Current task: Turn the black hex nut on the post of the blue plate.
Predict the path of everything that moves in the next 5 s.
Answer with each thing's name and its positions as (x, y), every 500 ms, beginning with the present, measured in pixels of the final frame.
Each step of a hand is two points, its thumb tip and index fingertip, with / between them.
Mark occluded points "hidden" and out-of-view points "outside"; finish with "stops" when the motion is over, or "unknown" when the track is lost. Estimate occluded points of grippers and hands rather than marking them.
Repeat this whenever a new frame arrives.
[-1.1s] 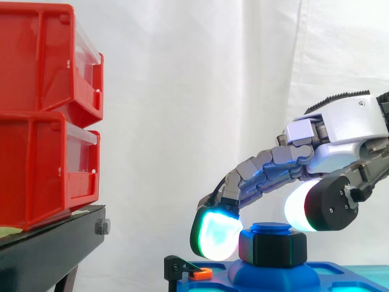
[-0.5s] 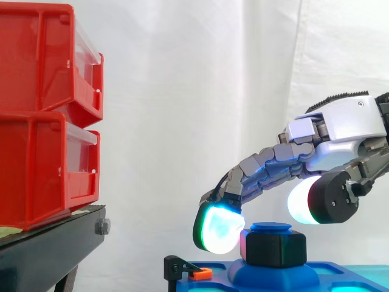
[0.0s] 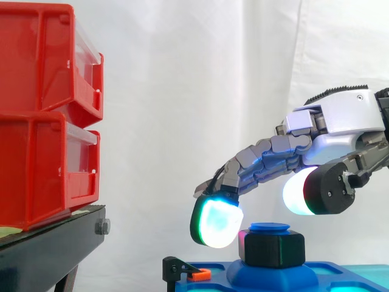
five-fingered robot hand: (294, 203)/(219, 241) (322, 254)/(218, 243) (317, 256)/(215, 243) (307, 256)/(213, 240) (306, 261)/(215, 243) (306, 269)/(218, 248) (301, 285)/(216, 268) (300, 283)/(215, 266) (294, 273)/(213, 256) (292, 273)/(215, 256) (291, 274)/(218, 258)

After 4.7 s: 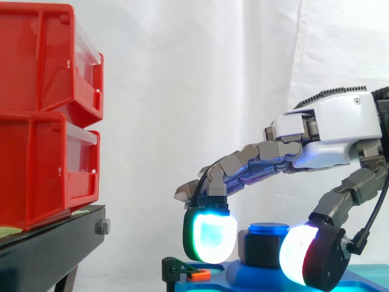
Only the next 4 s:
five-fingered robot hand: (292, 273)/(216, 257) (291, 275)/(220, 259) (290, 275)/(222, 259) (290, 276)/(223, 260) (292, 277)/(223, 260) (293, 278)/(224, 261) (303, 191)/(215, 198) (354, 91)/(256, 123) (388, 78)/(323, 104)

